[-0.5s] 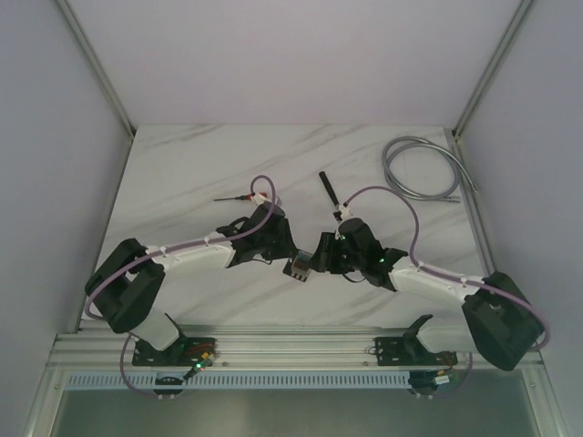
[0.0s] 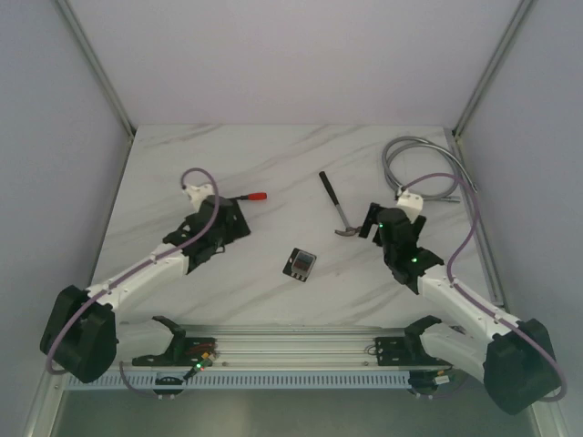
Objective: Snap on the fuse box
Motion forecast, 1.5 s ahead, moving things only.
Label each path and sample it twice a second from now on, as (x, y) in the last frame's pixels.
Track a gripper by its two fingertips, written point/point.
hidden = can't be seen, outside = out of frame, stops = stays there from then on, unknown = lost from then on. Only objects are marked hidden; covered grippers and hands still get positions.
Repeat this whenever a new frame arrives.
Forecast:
robot's left gripper: (217, 234)/(245, 224) (139, 244)/(163, 224) (149, 223)/(177, 210) (166, 215)/(195, 211)
robot's right gripper: (369, 222)/(399, 230) (408, 221)/(437, 233) (402, 215)/(431, 222) (400, 212)/(429, 218)

